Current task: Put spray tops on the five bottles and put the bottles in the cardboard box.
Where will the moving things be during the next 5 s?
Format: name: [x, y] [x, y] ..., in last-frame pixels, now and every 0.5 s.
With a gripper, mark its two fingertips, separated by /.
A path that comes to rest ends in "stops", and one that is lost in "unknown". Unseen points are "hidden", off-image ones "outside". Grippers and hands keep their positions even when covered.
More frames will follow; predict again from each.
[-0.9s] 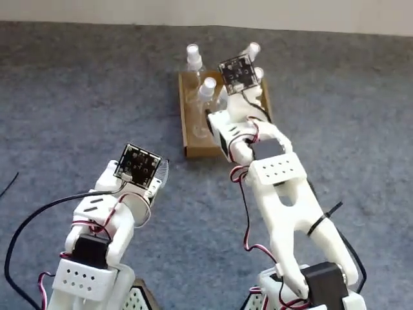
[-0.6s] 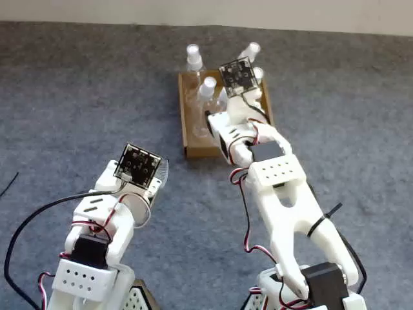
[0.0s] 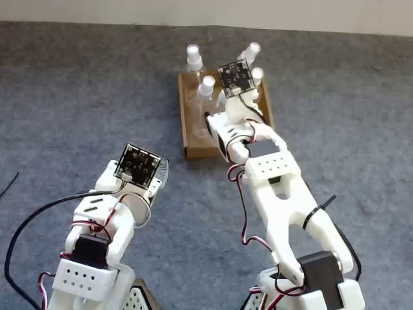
left gripper: [157, 163]/[164, 162] [157, 163]/[164, 162] [157, 163]/[164, 162] [157, 162]/[164, 161] [157, 162]/[164, 161] [140, 158]/[148, 157] [120, 166]/[128, 165] [99, 183]/[107, 183] [85, 195]/[93, 194] [81, 198]/[89, 198] [79, 200]/[86, 200]
right gripper: [219, 118]/[239, 111] [219, 121]/[240, 114] [220, 125]/[243, 118] [221, 130]/[244, 121] [226, 130]/[249, 117] [251, 155]/[274, 145] [266, 173]/[291, 168] [272, 182]/[299, 182] [276, 190]/[303, 192] [277, 196]/[301, 196] [277, 200]/[301, 198]

